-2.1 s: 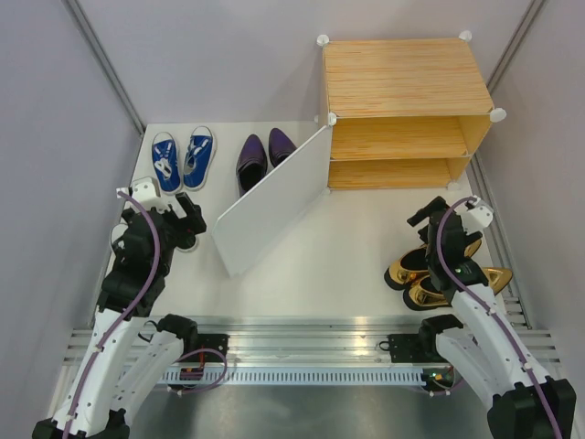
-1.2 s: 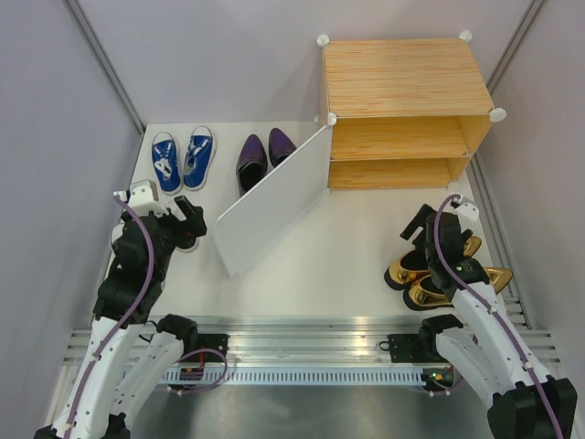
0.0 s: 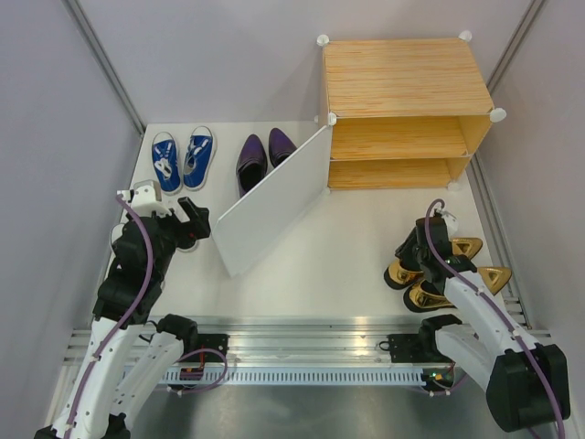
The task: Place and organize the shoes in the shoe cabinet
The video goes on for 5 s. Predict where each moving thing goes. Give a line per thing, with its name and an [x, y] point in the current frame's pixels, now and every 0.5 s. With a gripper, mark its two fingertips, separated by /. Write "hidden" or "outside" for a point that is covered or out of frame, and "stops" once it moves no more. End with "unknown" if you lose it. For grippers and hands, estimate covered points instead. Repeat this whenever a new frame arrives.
gold loafer: [431, 262] [393, 243] [355, 253] [354, 254] [353, 254] [352, 251] [350, 248] [351, 247] [356, 246] [360, 246] [357, 243]
robot's left gripper: [173, 216]/[205, 209] [174, 216]/[207, 209] [174, 216]/[207, 209] [175, 216]/[208, 209] [178, 216]/[211, 210] [180, 216]/[212, 210] [182, 216]/[214, 211] stops
robot's right gripper: [397, 250]/[404, 255] [381, 251]/[381, 251] [342, 268]/[352, 265] [343, 251]/[371, 246] [348, 273]/[377, 271] [344, 277]/[373, 275] [338, 274]/[364, 273] [337, 272]/[362, 272] [352, 265]/[374, 267] [359, 258]/[381, 258] [348, 263]/[370, 257]

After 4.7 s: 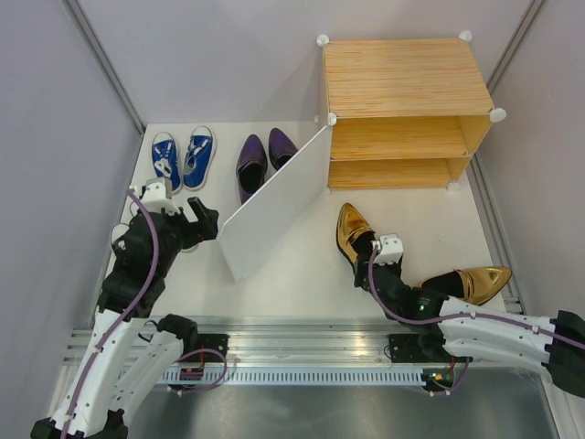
gold loafer: [360, 246] [353, 240] [352, 232] [363, 223] [366, 217] [370, 214] [369, 206] [368, 197] [355, 177] [350, 168] [348, 164]
robot's left gripper: [184, 217]/[216, 212] [186, 217]/[218, 212] [186, 217]/[218, 212] [188, 217]/[219, 213] [189, 217]/[220, 213] [191, 217]/[222, 214] [191, 217]/[222, 214] [191, 217]/[222, 214] [193, 218]/[224, 214] [196, 218]/[227, 215] [198, 219]/[228, 216]
robot's right gripper: [355, 263]/[377, 260] [341, 261]/[363, 256] [345, 253]/[367, 251] [353, 245]/[374, 245] [354, 236]/[375, 238] [359, 231]/[380, 233] [359, 221]/[380, 223] [359, 211]/[380, 213] [349, 192]/[369, 193] [344, 176]/[363, 176] [336, 178]/[363, 178]

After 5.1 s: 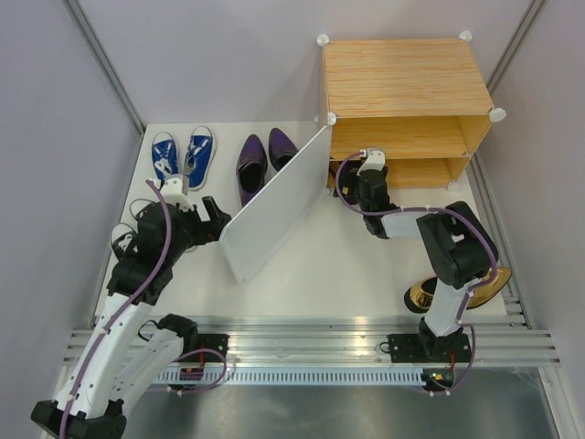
gold loafer: [347, 163] [347, 165] [346, 162] [345, 158] [345, 155] [342, 153] stops
robot's left gripper: [198, 219]/[229, 216] [198, 219]/[229, 216] [199, 220]/[230, 217] [201, 220]/[232, 218] [203, 220]/[233, 218] [205, 221]/[235, 219] stops
robot's right gripper: [338, 180]/[365, 180] [345, 191]/[369, 192] [348, 188]/[361, 189] [342, 182]/[366, 183] [342, 174]/[364, 175] [340, 170]/[358, 170] [337, 168]/[354, 170] [332, 167]/[354, 169] [333, 168]/[353, 170] [335, 166]/[352, 169] [333, 163]/[350, 167]

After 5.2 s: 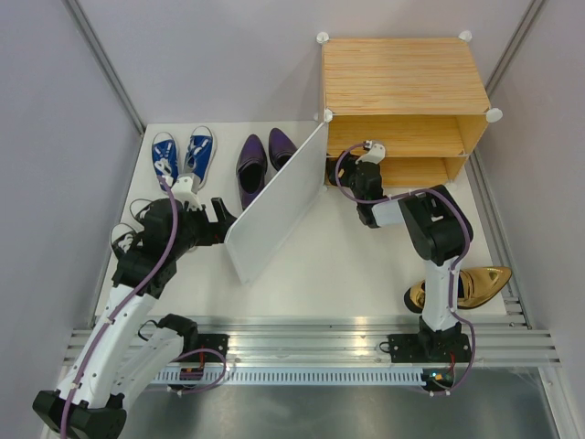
gold loafer: [456, 289] [456, 289] [456, 289] [456, 289] [456, 289] [456, 289] [456, 289] [454, 287] [433, 269] [391, 243] [382, 244]
robot's right gripper: [331, 163]/[350, 167] [330, 163]/[349, 167] [329, 164]/[350, 168] [351, 177]/[374, 184] [413, 207]/[434, 231] [430, 232]/[448, 261] [428, 248]/[442, 277] [422, 279]/[423, 280] [410, 270]/[410, 270] [377, 263]/[377, 263] [362, 256]/[380, 255]

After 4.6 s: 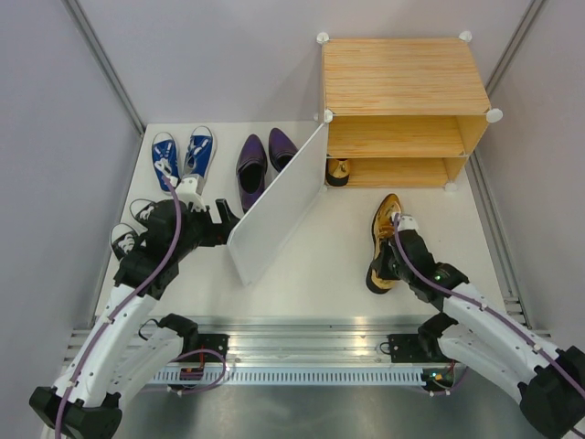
robot's right gripper: [373, 264]/[373, 264] [362, 253]/[388, 253] [373, 246]/[403, 253] [369, 258]/[399, 265] [365, 259]/[393, 267] [364, 256]/[391, 264] [366, 256]/[390, 262] [375, 257]/[396, 262] [374, 255]/[393, 259] [372, 254]/[401, 261] [367, 259]/[397, 264]

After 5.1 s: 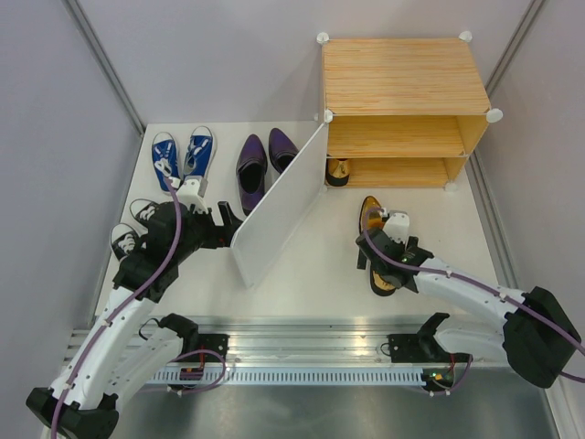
gold loafer: [378, 245] [377, 245] [376, 244] [376, 236] [376, 216] [376, 195] [373, 181] stops
robot's right gripper: [367, 258]/[398, 263] [371, 258]/[398, 261] [370, 257]/[393, 258] [369, 255]/[391, 257] [367, 236]/[387, 239] [370, 202]/[389, 205] [368, 184]/[386, 187] [365, 178]/[388, 182] [367, 170]/[392, 174] [378, 206]/[399, 211] [370, 222]/[388, 225]

